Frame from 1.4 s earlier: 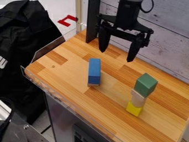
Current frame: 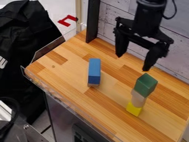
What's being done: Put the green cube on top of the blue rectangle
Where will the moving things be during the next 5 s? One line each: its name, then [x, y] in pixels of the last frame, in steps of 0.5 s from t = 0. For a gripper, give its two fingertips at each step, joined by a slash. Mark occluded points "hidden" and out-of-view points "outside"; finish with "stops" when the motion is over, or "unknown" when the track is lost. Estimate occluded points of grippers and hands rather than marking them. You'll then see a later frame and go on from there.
green cube: [146, 85] [146, 85] [146, 85] [146, 85] [145, 85] [146, 76] [147, 67] [133, 58] [108, 61] [98, 66] [94, 65]
black robot gripper: [119, 57]/[145, 71] [125, 65]/[151, 80] [129, 75]/[153, 92] [130, 82]/[154, 99] [129, 87]/[153, 101] [131, 80]/[154, 92] [134, 72]/[154, 82] [121, 64]/[140, 71] [98, 68]/[115, 73] [89, 73]/[106, 76] [85, 73]/[102, 73]

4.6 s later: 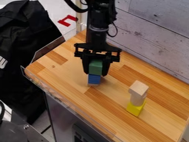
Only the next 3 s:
black robot gripper: [87, 74]/[104, 76] [85, 73]/[103, 73] [87, 73]/[104, 73] [87, 62]/[107, 64] [86, 52]/[111, 54] [101, 47]/[128, 54] [116, 46]/[143, 58]

